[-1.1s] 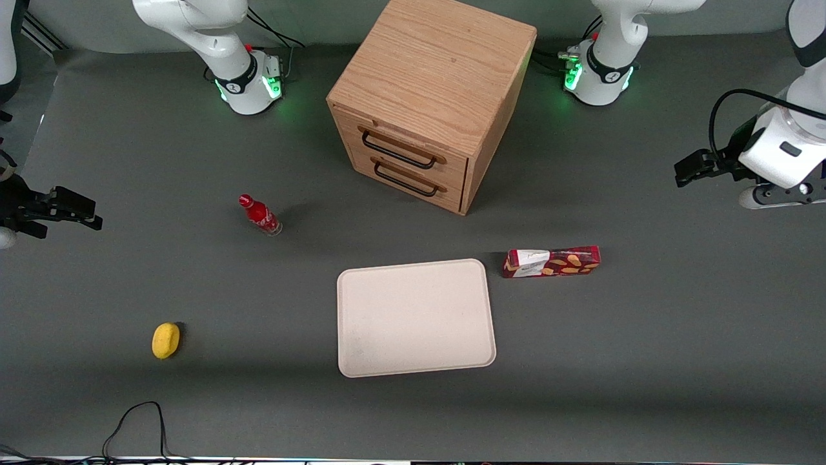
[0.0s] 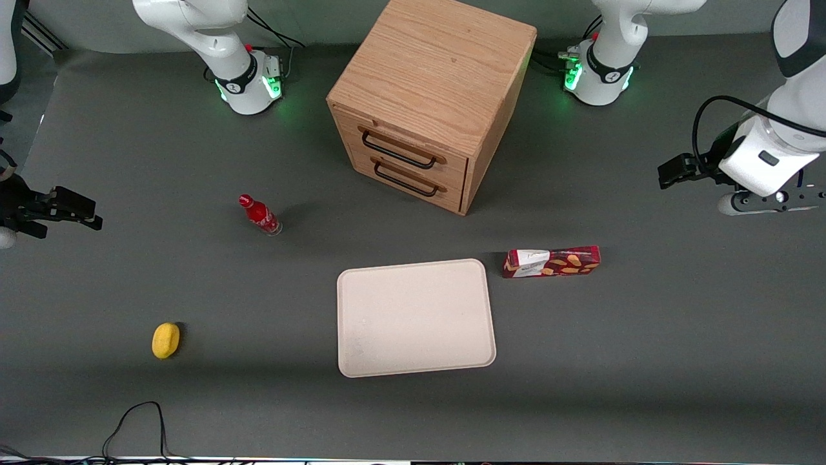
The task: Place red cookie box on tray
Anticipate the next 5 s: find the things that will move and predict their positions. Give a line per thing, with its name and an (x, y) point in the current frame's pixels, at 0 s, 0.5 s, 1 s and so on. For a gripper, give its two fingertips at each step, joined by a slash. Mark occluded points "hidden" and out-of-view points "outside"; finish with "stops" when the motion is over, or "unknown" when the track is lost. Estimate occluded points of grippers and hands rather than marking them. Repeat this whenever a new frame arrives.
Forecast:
gripper: (663, 183)/(715, 179) (571, 180)/(621, 175) (555, 191)/(604, 187) (574, 181)/(622, 200) (609, 180)/(627, 226) (607, 184)/(612, 231) (583, 208)/(588, 248) (554, 230)/(560, 266) (547, 234)/(554, 268) (547, 244)/(551, 265) (551, 257)/(551, 258)

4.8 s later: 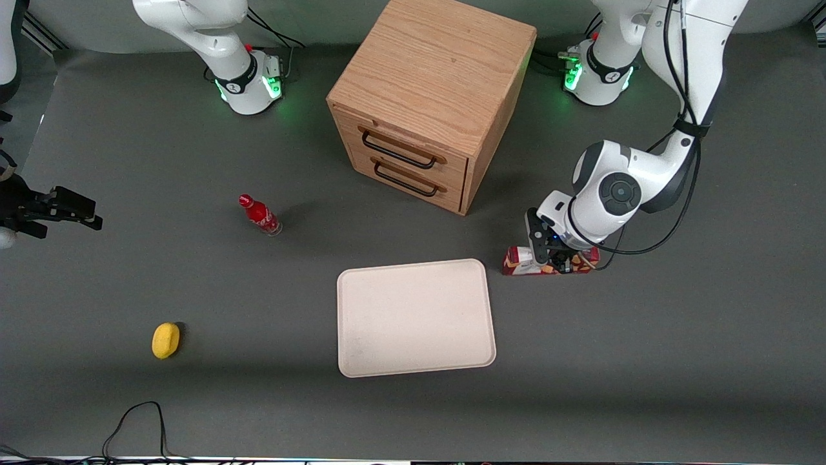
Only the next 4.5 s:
red cookie box: (552, 261) (573, 257) (636, 218) (580, 244) (530, 268) (509, 283) (488, 298) (474, 307) stops
gripper: (549, 253)/(550, 259) (571, 251)/(572, 252) (640, 209)/(641, 210) (621, 224)/(622, 225) (517, 273)/(518, 274) (476, 302)/(477, 302) (478, 312)/(480, 312) (475, 309)/(476, 309) (466, 312)/(487, 308) (499, 313)/(542, 308)

